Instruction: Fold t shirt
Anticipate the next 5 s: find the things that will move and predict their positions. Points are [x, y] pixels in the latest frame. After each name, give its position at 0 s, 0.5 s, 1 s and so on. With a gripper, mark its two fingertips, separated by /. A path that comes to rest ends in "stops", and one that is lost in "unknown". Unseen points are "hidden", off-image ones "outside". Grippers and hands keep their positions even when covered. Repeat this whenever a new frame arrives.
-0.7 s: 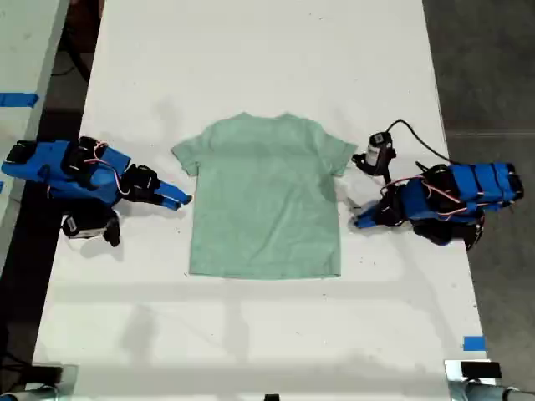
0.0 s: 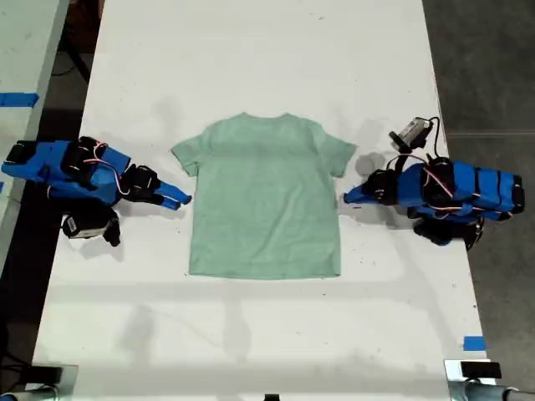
robot's right gripper: [350, 202]/[349, 201] [370, 146]/[358, 140] [358, 149]/[346, 142] [357, 146]/[356, 145] [304, 143]/[302, 142] [269, 180]/[265, 180] [292, 150]/[280, 148] [343, 183]/[342, 183] [355, 192]/[353, 191] stops

